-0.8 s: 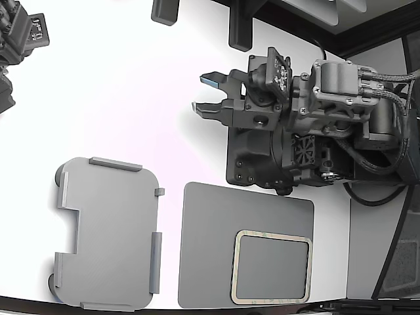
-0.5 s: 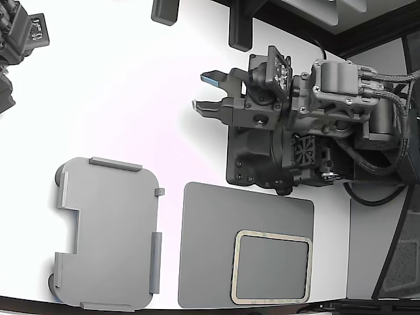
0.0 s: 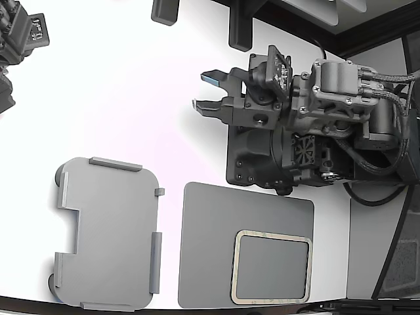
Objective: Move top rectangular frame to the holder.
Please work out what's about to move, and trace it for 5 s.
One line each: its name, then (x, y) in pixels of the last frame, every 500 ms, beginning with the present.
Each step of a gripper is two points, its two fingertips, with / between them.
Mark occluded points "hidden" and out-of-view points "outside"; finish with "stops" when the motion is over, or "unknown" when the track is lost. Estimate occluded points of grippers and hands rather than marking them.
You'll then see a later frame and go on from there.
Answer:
beige rectangular frame: (272, 268) (272, 268) (272, 268) (272, 268) (272, 268) (272, 268) (272, 268) (272, 268) (272, 268) (256, 270) (228, 275)
black two-finger gripper: (201, 76)/(194, 104) (196, 90)/(190, 122) (196, 118)/(192, 153) (222, 187)/(216, 219) (239, 203)/(235, 231) (257, 219)/(253, 242) (270, 232)/(267, 250) (267, 232)/(265, 245) (265, 232)/(263, 240) (254, 232)/(253, 237) (237, 231)/(236, 236)

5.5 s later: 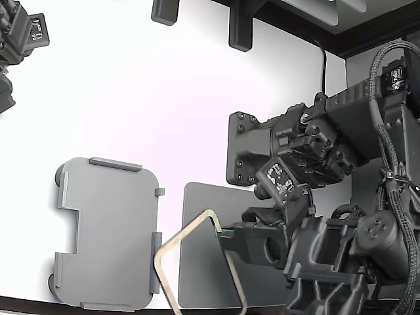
beige rectangular frame: (201, 279) (127, 253) (117, 236) (113, 238) (114, 238) (114, 236) (115, 235) (111, 235) stops
black two-finger gripper: (220, 231)/(219, 235) (165, 215)/(164, 219) (156, 202)/(154, 206) (149, 206)/(148, 210) (150, 207)/(149, 211) (151, 205)/(150, 209) (151, 204)/(150, 208) (150, 204)/(148, 208) (164, 154)/(144, 167) (191, 84)/(179, 111) (199, 73)/(190, 103)

